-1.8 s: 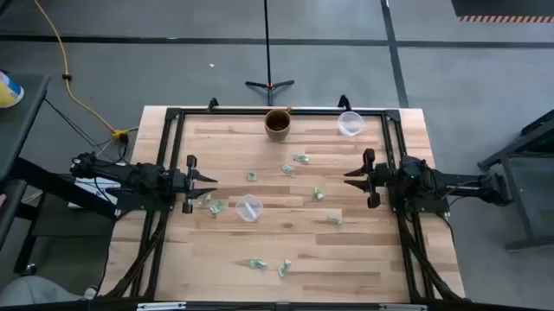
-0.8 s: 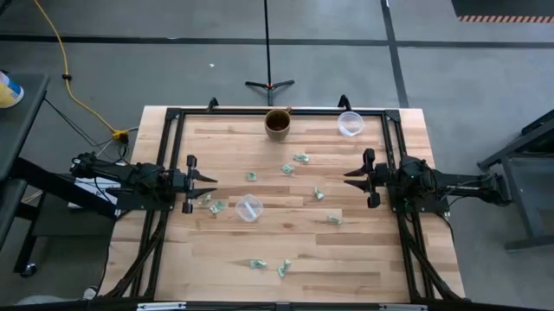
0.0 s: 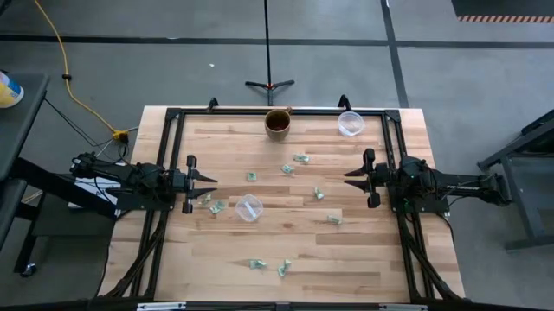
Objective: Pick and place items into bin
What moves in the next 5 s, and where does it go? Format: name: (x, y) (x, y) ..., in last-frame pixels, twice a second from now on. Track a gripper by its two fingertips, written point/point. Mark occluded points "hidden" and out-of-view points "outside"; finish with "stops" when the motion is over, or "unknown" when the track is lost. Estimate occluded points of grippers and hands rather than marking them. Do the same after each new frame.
robot's right gripper: (345, 181)/(344, 176) (345, 181)/(344, 176) (345, 181)/(344, 176) (345, 181)/(344, 176) (346, 166)/(346, 162) (331, 174)/(333, 160) (324, 189)/(324, 176) (318, 198)/(317, 185) (314, 198)/(314, 186) (311, 196)/(311, 193) (309, 176)/(309, 176)

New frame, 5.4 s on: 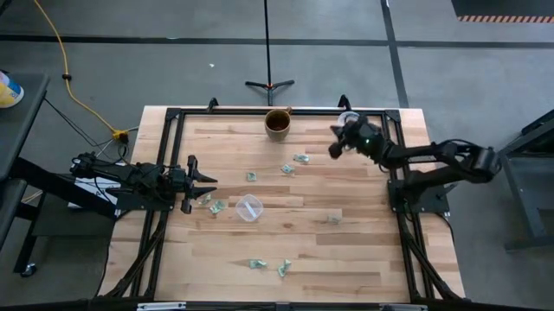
robot's right gripper: (331, 127)/(331, 127) (347, 114)/(347, 114) (343, 112)/(343, 112) (341, 116)/(346, 114) (310, 148)/(310, 138) (307, 167)/(307, 155) (301, 163)/(302, 152) (298, 161)/(299, 152) (307, 145)/(308, 144) (344, 121)/(345, 121) (346, 123)/(348, 121)

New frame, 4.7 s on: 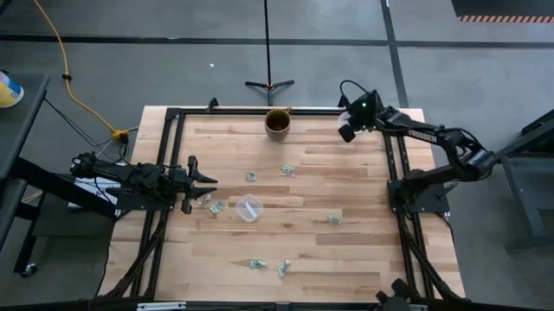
robot's right gripper: (347, 121)/(347, 120) (344, 123)/(349, 119) (308, 160)/(307, 149) (294, 171)/(293, 160) (292, 174)/(291, 164) (291, 172)/(291, 166) (291, 172)/(290, 164) (290, 170)/(290, 167) (324, 128)/(324, 127) (348, 129)/(348, 129) (334, 137)/(337, 131)

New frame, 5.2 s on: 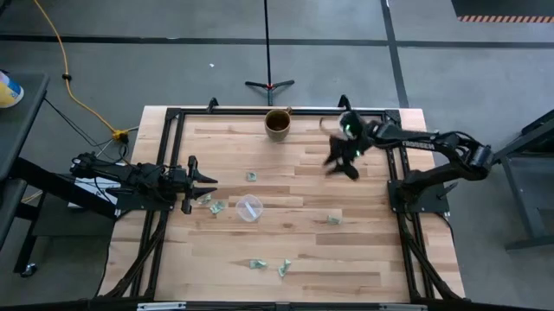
robot's right gripper: (325, 174)/(322, 167) (336, 217)/(332, 207) (334, 222)/(332, 211) (334, 220)/(332, 210) (334, 221)/(333, 213) (332, 222)/(331, 217) (323, 207)/(323, 207) (339, 135)/(339, 135) (346, 124)/(346, 124) (337, 121)/(343, 117) (333, 150)/(333, 145)

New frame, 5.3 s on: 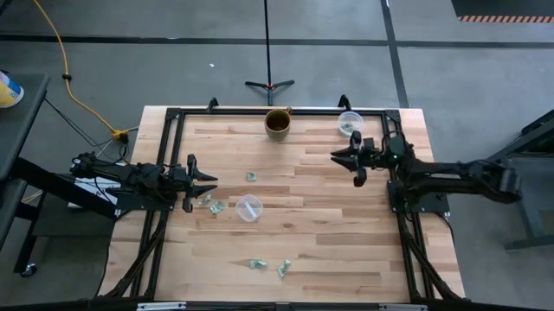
robot's left gripper: (217, 178)/(217, 186) (217, 178)/(217, 186) (217, 178)/(217, 186) (214, 156)/(218, 169) (233, 158)/(236, 169) (251, 158)/(255, 173) (251, 166)/(255, 180) (251, 170)/(254, 181) (255, 178)/(255, 179) (260, 197)/(259, 199) (254, 200)/(252, 207)
robot's right gripper: (332, 158)/(331, 154) (343, 157)/(343, 155) (343, 162)/(344, 161) (346, 156)/(347, 154) stops

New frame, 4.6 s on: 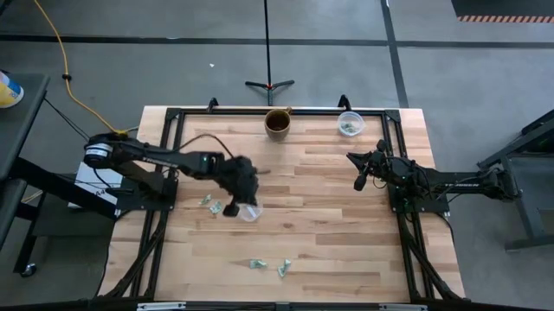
green wrapped candy: (217, 207) hidden hidden hidden hidden hidden (236, 202) (237, 203) (238, 204) (239, 204) hidden
robot's left gripper: (257, 204)/(256, 206) (251, 199)/(249, 208) (224, 195)/(227, 206) (220, 197)/(222, 208) (220, 200)/(221, 205) (229, 195)/(229, 196) (233, 189)/(233, 192) (233, 185)/(234, 201) (238, 192)/(239, 205) (240, 196)/(241, 208) (234, 203)/(234, 205)

